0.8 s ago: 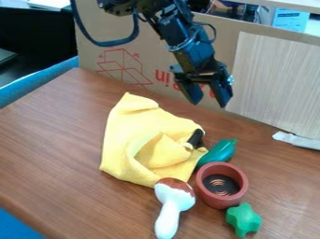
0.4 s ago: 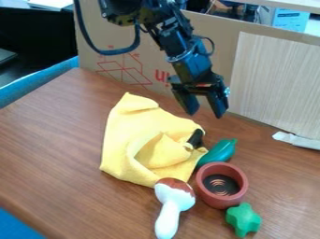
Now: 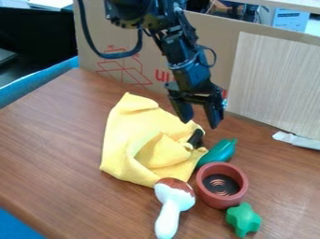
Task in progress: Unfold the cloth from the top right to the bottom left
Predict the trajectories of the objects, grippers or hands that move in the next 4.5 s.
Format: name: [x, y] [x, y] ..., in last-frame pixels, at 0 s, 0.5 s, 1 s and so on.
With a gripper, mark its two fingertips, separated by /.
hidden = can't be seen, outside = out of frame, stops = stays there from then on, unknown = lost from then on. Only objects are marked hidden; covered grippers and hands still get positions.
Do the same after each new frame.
yellow cloth: [148, 142] [148, 142] [148, 142] [148, 142] [148, 142] [149, 141] [148, 143] [142, 142] [123, 141] [107, 140]
black robot gripper: [186, 122]/[214, 128] [184, 129]/[213, 138] [184, 135]/[210, 144] [186, 140]/[205, 145] [189, 145]/[200, 147] [177, 134]/[183, 132] [145, 119]/[150, 116] [104, 115]/[111, 112] [69, 114]/[76, 110] [42, 113]/[49, 109]

